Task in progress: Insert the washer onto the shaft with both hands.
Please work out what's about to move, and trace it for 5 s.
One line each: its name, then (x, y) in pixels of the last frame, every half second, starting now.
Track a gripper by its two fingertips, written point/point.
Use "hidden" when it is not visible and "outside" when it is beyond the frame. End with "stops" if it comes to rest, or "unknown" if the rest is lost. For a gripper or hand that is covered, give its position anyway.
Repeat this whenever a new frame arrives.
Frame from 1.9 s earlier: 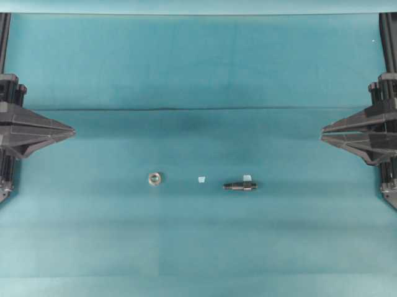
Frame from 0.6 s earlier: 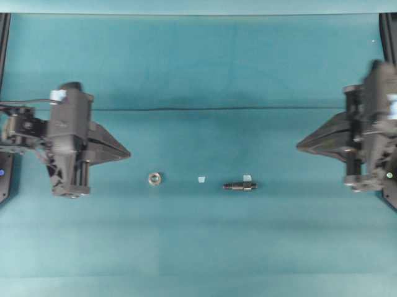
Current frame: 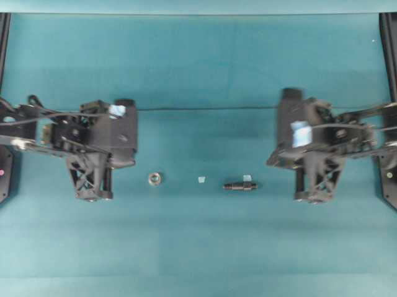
robot's left gripper: (135, 162)/(135, 163) (142, 172)/(142, 173) (142, 173)/(142, 174) (150, 156)/(148, 196) (154, 160)/(152, 199) (158, 162)/(157, 200) (158, 164)/(156, 202) (159, 162)/(158, 199) stops
robot's right gripper: (271, 160)/(271, 160) (265, 163)/(265, 163) (261, 167)/(261, 164) (252, 195)/(252, 150) (250, 200)/(249, 157) (246, 202)/(245, 161) (242, 205)/(241, 165) (245, 207)/(243, 167) (245, 200)/(242, 161) stops

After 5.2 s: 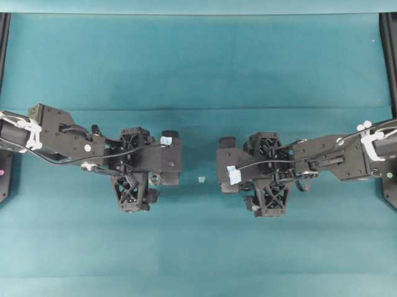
silver metal washer: (154, 179) (154, 179) (154, 179) (154, 179) (154, 179) (154, 179) (154, 179) (154, 179) (154, 178) hidden (166, 176)
dark threaded metal shaft: (240, 186) (240, 186) hidden hidden hidden hidden hidden (236, 179) (238, 176) (241, 177) (237, 181)
robot's left gripper: (160, 161)/(160, 198) (160, 161)/(160, 198) (161, 172)/(161, 191) (161, 175)/(160, 188) (161, 176)/(160, 188) (161, 176)/(160, 189) (161, 177)/(160, 189) (161, 177)/(160, 190) (162, 176)/(162, 189) (171, 172)/(170, 186) (172, 170)/(172, 184)
robot's right gripper: (246, 202)/(243, 163) (247, 202)/(244, 164) (247, 193)/(246, 173) (248, 189)/(248, 184) (248, 189)/(248, 184) (248, 188)/(248, 184) (247, 185)/(247, 181) (247, 178)/(247, 175) (250, 176)/(249, 173) (247, 176)/(246, 172) (242, 182)/(242, 178)

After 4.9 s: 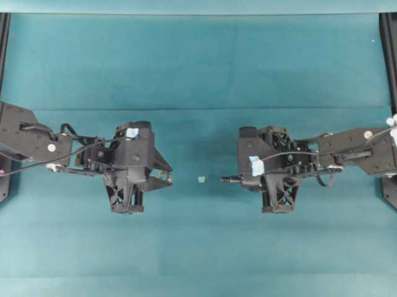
silver metal washer: (165, 176) (174, 174) (182, 172) (183, 173) (189, 174) (194, 175) (197, 176) (201, 178) (206, 180) (211, 181) (214, 182)
dark threaded metal shaft: (238, 180) (232, 183) (226, 183) (234, 184) (232, 184) (224, 184) (219, 184) stops
robot's left gripper: (172, 170)/(171, 184) (180, 167)/(179, 181) (187, 165)/(186, 179) (188, 166)/(187, 180) (193, 167)/(194, 181) (197, 168)/(198, 182) (203, 168)/(203, 182) (204, 171)/(204, 185) (210, 173)/(211, 187) (214, 174)/(214, 188) (217, 175)/(217, 189)
robot's right gripper: (243, 181)/(243, 177) (237, 185)/(237, 181) (232, 185)/(232, 181) (239, 186)/(239, 182) (236, 187)/(236, 183) (228, 187)/(227, 183) (225, 187)/(225, 183) stops

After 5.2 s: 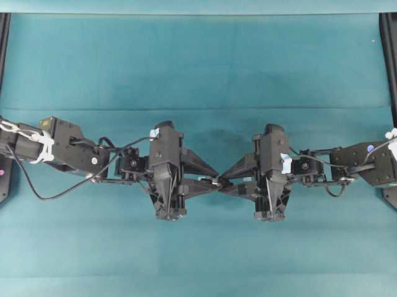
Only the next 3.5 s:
robot's left gripper: (216, 176)/(216, 189) (221, 176)/(222, 190) (222, 177)/(223, 190) (222, 177)/(223, 190) (222, 166)/(224, 196) (210, 163)/(212, 195) (197, 161)/(198, 194) unknown

